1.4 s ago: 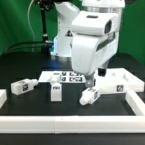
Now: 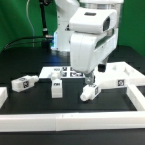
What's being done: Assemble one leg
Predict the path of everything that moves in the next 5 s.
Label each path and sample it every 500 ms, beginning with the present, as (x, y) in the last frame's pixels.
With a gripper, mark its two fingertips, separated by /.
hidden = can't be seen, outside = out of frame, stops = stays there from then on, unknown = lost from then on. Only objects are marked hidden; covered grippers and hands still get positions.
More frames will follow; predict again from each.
white table leg with markers: (91, 91) (91, 91) (91, 91) (91, 91) (91, 91) (92, 91) (92, 89) (77, 74) (69, 69) (49, 65) (36, 64)
gripper: (91, 82)/(100, 72) (74, 77)/(95, 71) (73, 78)/(94, 72) (82, 80)/(107, 79) (83, 81)/(105, 83) (85, 93)/(105, 96) (90, 94)/(99, 95) (66, 72)/(76, 72) (66, 72)/(76, 72) (36, 65)/(45, 65) (33, 66)/(41, 65)

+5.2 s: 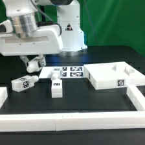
white table leg with markers: (36, 65) (28, 69) (21, 74) stops
white square tabletop: (115, 75) (115, 75) (115, 75) (115, 75) (115, 75) (115, 75) (115, 75) (115, 75) (111, 72) (105, 68) (102, 66)
gripper: (29, 67)/(37, 66) (15, 73)/(22, 73) (15, 75)/(23, 76) (16, 65)/(32, 65) (42, 61)/(62, 59) (46, 60)/(66, 59) (80, 64)/(100, 63) (83, 72)/(102, 71) (86, 78)/(101, 77) (91, 77)/(93, 77) (71, 62)/(73, 62)

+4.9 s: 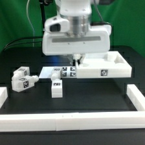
white square tabletop: (101, 65) (103, 72) (104, 80) (105, 87) (100, 91) (102, 98) (105, 101) stops
gripper: (74, 64)/(75, 64) (67, 62)/(69, 62) (69, 73)/(70, 73) (73, 89)/(76, 89) (72, 88)/(74, 89) (70, 97)/(73, 97) (71, 103)/(74, 103) (65, 102)/(80, 102) (50, 77)/(76, 77) (46, 78)/(71, 78) (41, 72)/(65, 72)

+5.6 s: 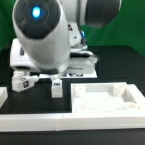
white table leg with markers: (57, 88) (57, 88) (57, 88) (57, 88) (57, 88) (57, 88) (55, 88) (56, 78) (63, 65) (77, 62) (106, 61)
gripper: (45, 73)/(68, 74) (42, 79)/(65, 79) (43, 82)/(65, 82) (42, 86)/(64, 86) (42, 86)/(64, 87) (41, 86)/(63, 87) (43, 87)/(60, 88) (47, 87)/(56, 88) (57, 61)/(67, 62) (71, 61)/(82, 62) (98, 54)/(111, 55)

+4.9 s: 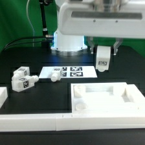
white square tabletop: (105, 101) (105, 101) (105, 101) (105, 101) (105, 101) (105, 101) (104, 101) (102, 101) stops
white table leg with markers: (103, 58) (117, 72) (122, 76) (127, 81) (132, 85) (134, 89) (132, 92) (129, 93) stops
gripper: (98, 52)/(110, 53) (110, 64)/(122, 63) (117, 68)/(129, 67) (125, 69)/(137, 69) (126, 76)/(139, 75) (128, 78)/(141, 78) (125, 83)/(137, 83) (122, 84)/(135, 83) (111, 85)/(139, 84) (114, 86)/(143, 85) (123, 85)/(135, 86)

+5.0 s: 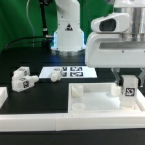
white square tabletop: (102, 101) (102, 101) (103, 102) (103, 102) (103, 102) (103, 102) (103, 102) (105, 102) stops
white table leg with markers: (128, 93) (129, 93) (129, 94) (130, 94) (130, 94) (130, 94) (129, 94) (131, 94) (133, 95) stops
gripper: (123, 85)/(135, 86) (123, 85)/(136, 87) (126, 85)/(135, 89) (127, 85)/(133, 91) (120, 84)/outside (116, 86)/outside (122, 87)/(135, 88) (126, 86)/(136, 89) (133, 86)/(135, 90) (131, 85)/(143, 92) (125, 86)/outside

